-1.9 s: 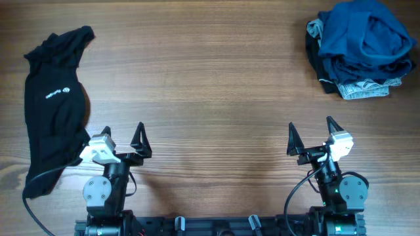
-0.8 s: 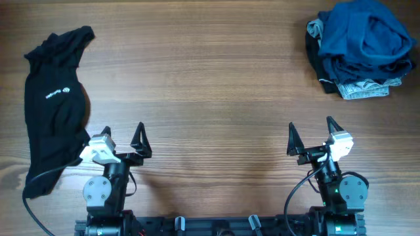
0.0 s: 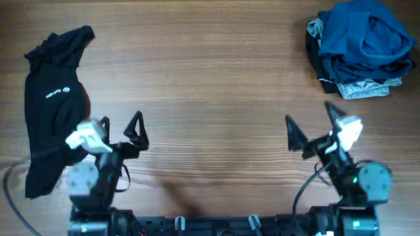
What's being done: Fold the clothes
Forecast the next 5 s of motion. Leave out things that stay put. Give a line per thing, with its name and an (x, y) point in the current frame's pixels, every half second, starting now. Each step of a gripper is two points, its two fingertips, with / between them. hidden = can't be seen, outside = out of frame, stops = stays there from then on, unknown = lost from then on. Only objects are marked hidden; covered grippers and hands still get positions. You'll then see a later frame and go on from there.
black t-shirt: (56, 109) (56, 108) (56, 106) (60, 98) (68, 82) (125, 70) (191, 63) (183, 68) (248, 89) (171, 110) (171, 110)
robot's left gripper: (109, 118)/(139, 114) (112, 96)/(142, 83) (47, 153)/(61, 126) (45, 151)/(61, 134) (60, 106)/(60, 106) (102, 14)/(102, 14) (184, 14)/(184, 14) outside (198, 12)/(198, 12) (95, 54)/(112, 45) (87, 53)/(106, 43)
robot's right gripper: (288, 116)/(324, 102) (260, 67)/(276, 61) (228, 88)/(252, 81) (230, 89)/(255, 81) (230, 85)/(255, 76) (261, 63)/(282, 62) (264, 65)/(284, 64) (293, 51)/(313, 55) (305, 53)/(323, 59) (248, 78)/(272, 77) (220, 100)/(234, 98)

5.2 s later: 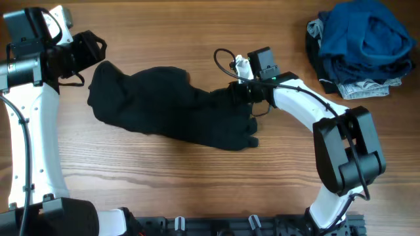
black t-shirt: (171, 109) (199, 94) (201, 96) (197, 99) (189, 106) (180, 85) (200, 108) (199, 103) (198, 98) (197, 95) (199, 91)
robot's left gripper: (88, 52)/(105, 44) (93, 53)/(107, 47) (140, 71)/(154, 69) (145, 81)/(153, 80) (122, 84)/(123, 84) (93, 53)/(93, 53) (106, 64)/(106, 64) (111, 63)/(134, 56) (103, 106)/(123, 97) (103, 102)/(120, 93) (109, 107)/(119, 101)
robot's right gripper: (226, 94)/(226, 94) (249, 61)/(249, 61) (247, 80)/(247, 80) (246, 78)/(247, 78) (246, 74)/(246, 74) (279, 49)/(279, 49) (277, 52)/(277, 52) (254, 55)/(282, 58) (221, 142)/(249, 140) (225, 158)/(240, 158) (241, 144)/(242, 144)

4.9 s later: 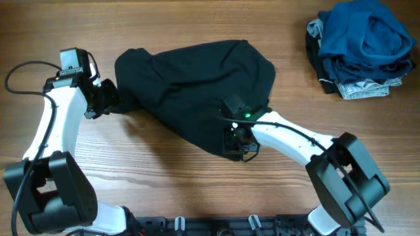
black t-shirt: (198, 94) (202, 86) (202, 81) (174, 75) (164, 28) (172, 25) (183, 62) (189, 81) (193, 94) (196, 102) (196, 98)
robot's left gripper: (107, 107)/(120, 99) (108, 117)/(129, 105) (136, 119)/(136, 119) (42, 28)/(42, 28) outside (97, 16)/(97, 16) (119, 87)/(119, 87) (118, 100)/(118, 100) (123, 114)/(123, 114) (130, 126)/(130, 126) (133, 107)/(133, 107)
robot's right gripper: (232, 149)/(233, 149) (263, 126)/(264, 126) (266, 121)/(266, 121) (314, 39)/(314, 39) outside (280, 19)/(280, 19) (276, 68)/(277, 68) (287, 105)/(288, 105) (284, 124)/(285, 125) (279, 149)/(279, 149) (273, 134)/(274, 134)

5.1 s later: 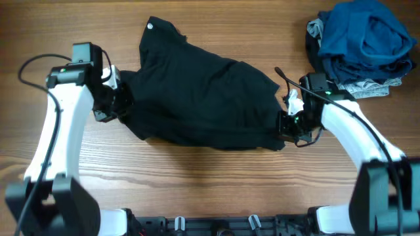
robot's left gripper: (132, 110)/(133, 110) (118, 119)/(118, 119) (119, 118)/(119, 118) (133, 98)/(133, 98) (112, 90)/(144, 81) (134, 23)/(162, 24) (156, 34)/(170, 36) (126, 16)/(126, 16) (139, 23)/(166, 25) (163, 39)/(164, 39) (135, 42)/(135, 42)
robot's right gripper: (274, 136)/(274, 136) (297, 140)/(297, 140) (292, 135)/(293, 135) (282, 117)/(282, 117) (272, 84)/(299, 89) (272, 78)/(300, 79) (272, 78)/(299, 80) (268, 64)/(291, 65) (262, 80)/(284, 82) (257, 81)/(280, 81) (257, 63)/(280, 63)

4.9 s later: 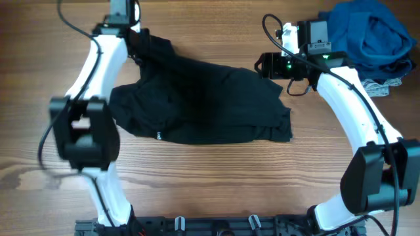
black t-shirt: (196, 101) (195, 104) (191, 102) (188, 100) (188, 100) (188, 100) (189, 94) (191, 79) (190, 75) (193, 76) (186, 95)
robot's left gripper: (141, 45)/(141, 45) (132, 55)/(132, 55) (132, 55)/(132, 55) (132, 57)/(132, 57) (132, 57)/(132, 57) (132, 56)/(132, 56) (132, 56)/(132, 56) (126, 21)/(127, 21) (128, 58)/(128, 58) (132, 62)/(132, 62) (135, 63)/(135, 63)
robot's right gripper: (257, 66)/(279, 66) (253, 78)/(272, 78) (263, 61)/(263, 61) (275, 97)/(275, 97) (265, 77)/(277, 78) (269, 81)/(280, 82) (273, 82)/(273, 82) (278, 7)/(278, 6) (285, 13)/(285, 13) outside (260, 24)/(260, 24)

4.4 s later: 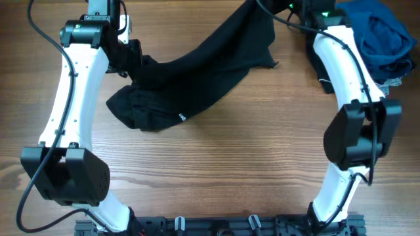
black t-shirt: (194, 72) (188, 91) (181, 110) (181, 123) (191, 107) (196, 101) (196, 109) stops
robot's left gripper: (132, 63)/(132, 63) (134, 70)/(135, 70) (67, 15)/(67, 15) outside (96, 10)/(96, 10) (125, 3)/(125, 3) (127, 57)/(127, 57) (121, 79)/(138, 79) (102, 82)/(126, 76) (128, 154)/(147, 140) (137, 173)/(158, 157)
robot's right gripper: outside (259, 23)/(259, 23) (341, 4)/(341, 4) (389, 78)/(389, 78) (314, 33)/(315, 33) (285, 27)/(285, 27) (280, 67)/(280, 67) (276, 86)/(283, 87) (305, 74)/(313, 74) (281, 136)/(291, 139) (273, 150)/(286, 154)

